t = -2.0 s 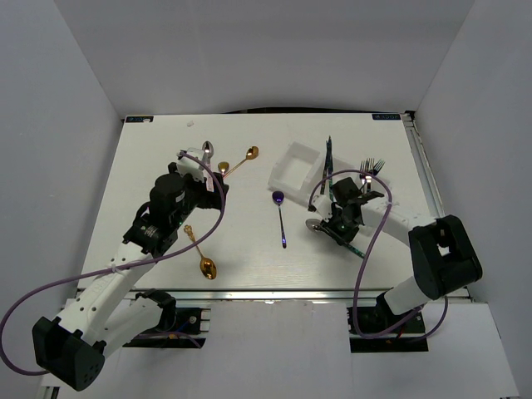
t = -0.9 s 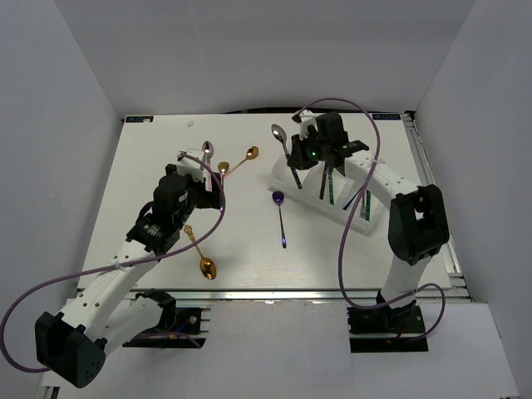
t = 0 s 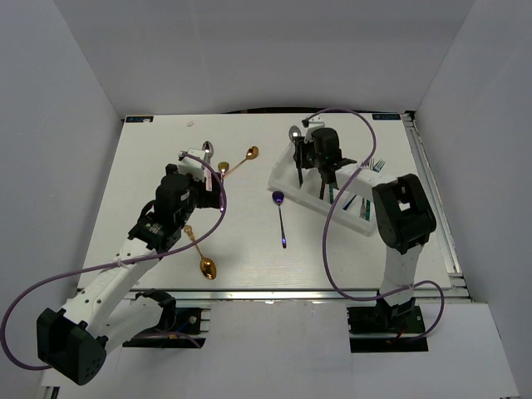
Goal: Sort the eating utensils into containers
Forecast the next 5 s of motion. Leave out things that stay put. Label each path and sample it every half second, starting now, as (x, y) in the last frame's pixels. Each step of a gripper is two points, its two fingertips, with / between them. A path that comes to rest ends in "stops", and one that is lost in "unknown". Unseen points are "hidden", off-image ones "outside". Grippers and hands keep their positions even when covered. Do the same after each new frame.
large ornate gold spoon: (200, 253) (200, 253) (200, 253) (200, 253) (200, 253) (200, 253) (202, 252) (209, 245) (235, 213) (251, 206) (254, 222)
robot's left gripper: (192, 179)/(220, 185) (193, 180)/(220, 185) (198, 224)/(219, 215) (192, 240)/(212, 231) (190, 248)/(205, 237) (194, 253)/(205, 245) (199, 251)/(203, 249) (207, 239)/(207, 239) (240, 211)/(240, 212) (255, 204)/(255, 204) (258, 220)/(259, 220)
robot's right gripper: (294, 157)/(304, 155) (284, 159)/(300, 145) (305, 214)/(308, 191) (308, 213)/(312, 191) (308, 213)/(312, 191) (309, 214)/(312, 192) (309, 214)/(312, 192) (309, 215)/(312, 193) (308, 218)/(310, 195) (297, 226)/(291, 196) (273, 227)/(263, 208)

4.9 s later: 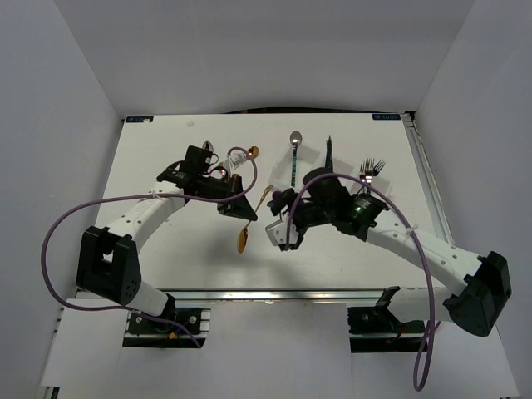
large ornate gold spoon: (254, 220) (255, 229) (254, 229) (261, 216) (278, 165) (286, 130) (298, 137) (295, 148) (293, 156) (297, 160) (298, 160)
robot's left gripper: (257, 218)/(257, 218) (260, 227)/(260, 227) (258, 226)/(262, 225) (243, 193)/(256, 192) (188, 175)/(211, 173) (181, 201)/(205, 199) (179, 198)/(203, 196) (179, 197)/(203, 195) (179, 197)/(203, 195) (184, 198)/(207, 197) (200, 204)/(221, 202)
robot's right gripper: (277, 226)/(267, 205) (266, 216)/(260, 207) (264, 214)/(264, 214) (269, 224)/(269, 224) (288, 175)/(288, 175) (287, 145)/(287, 145) (297, 155)/(297, 155) (298, 157)/(299, 157) (297, 158)/(299, 158) (275, 169)/(285, 162) (270, 211)/(278, 192)

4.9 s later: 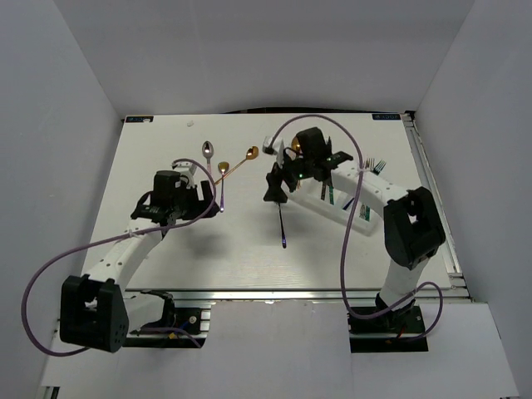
small gold spoon with purple handle: (223, 185) (223, 185) (223, 185) (221, 185) (229, 179) (267, 161) (296, 147) (295, 147) (297, 155) stops
robot's left gripper: (197, 209)/(218, 208) (208, 184)/(226, 181) (217, 176)/(229, 176) (221, 180)/(223, 180) (226, 176)/(226, 176) (288, 149)/(288, 149) (297, 137)/(297, 137) (295, 142)/(295, 142) (297, 143)/(301, 143) (284, 143)/(298, 145) (213, 163)/(237, 166)
robot's right gripper: (264, 198)/(271, 179) (309, 175)/(319, 161) (306, 185)/(313, 169) (306, 187)/(312, 171) (306, 186)/(312, 170) (306, 186)/(313, 169) (307, 186)/(314, 170) (307, 186)/(314, 170) (307, 188)/(314, 172) (298, 197)/(305, 182) (272, 211)/(288, 196)

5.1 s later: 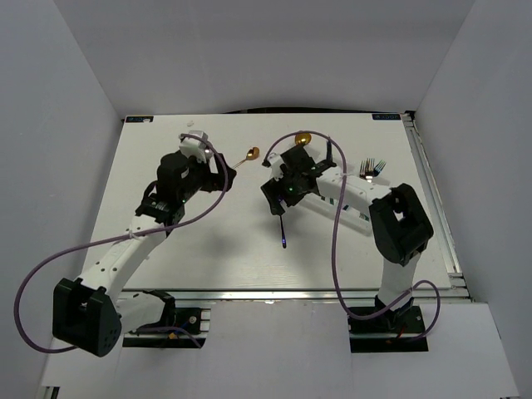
dark blue-purple spoon: (281, 218) (281, 218) (281, 218) (282, 207) (281, 164) (287, 147) (296, 144) (296, 153) (294, 161) stops
robot's left gripper: (210, 167)/(234, 170) (197, 163)/(224, 167) (195, 163)/(222, 167) (194, 163)/(221, 166) (193, 163)/(220, 166) (193, 163)/(220, 166) (192, 164)/(220, 167) (192, 164)/(220, 167) (192, 164)/(220, 167) (194, 169)/(221, 172) (201, 171)/(222, 168)
robot's right gripper: (272, 213)/(288, 200) (275, 215)/(285, 209) (278, 213)/(282, 209) (274, 216)/(274, 216) (266, 169)/(266, 169) (280, 130)/(280, 130) (293, 138)/(293, 138) (299, 146)/(299, 146) (298, 146)/(302, 145) (290, 141)/(297, 134) (301, 184)/(306, 166)

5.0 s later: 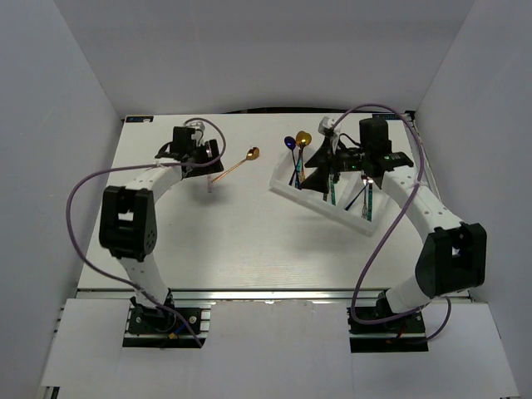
silver spoon with pink handle: (209, 165) (209, 165) (209, 165) (210, 161) (254, 152) (295, 147) (308, 145) (306, 148) (308, 155) stops
robot's left gripper: (201, 172)/(222, 168) (198, 171)/(215, 169) (206, 166)/(211, 166) (207, 167)/(209, 167) (257, 142)/(259, 142) (300, 143)/(301, 143) (309, 143)/(310, 143) (307, 144)/(308, 145) (302, 155)/(306, 155) (296, 141)/(308, 143) (237, 141)/(256, 146)
robot's right gripper: (299, 184)/(305, 165) (311, 184)/(316, 167) (311, 183)/(315, 167) (311, 183)/(316, 167) (317, 179)/(323, 163) (321, 178)/(327, 163) stops

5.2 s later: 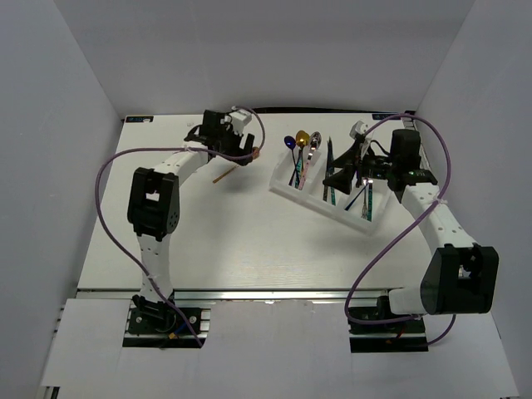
slender copper-gold spoon: (238, 165) (238, 165) (238, 165) (238, 165) (238, 164) (244, 159) (278, 147) (297, 145) (298, 142) (297, 151) (296, 156)
robot's left gripper: (234, 150)/(252, 159) (240, 152)/(253, 165) (241, 154)/(250, 163) (242, 159)/(246, 162) (244, 160)/(244, 160) (245, 146)/(245, 146) (282, 138)/(282, 138) (300, 134)/(300, 134) (301, 130)/(301, 130) (301, 141)/(301, 141) (297, 143)/(305, 143)
robot's right gripper: (323, 181)/(330, 164) (322, 183)/(329, 167) (322, 183)/(329, 167) (323, 184)/(330, 168) (325, 183)/(332, 167) (327, 180)/(335, 164) (329, 179)/(337, 163) stops

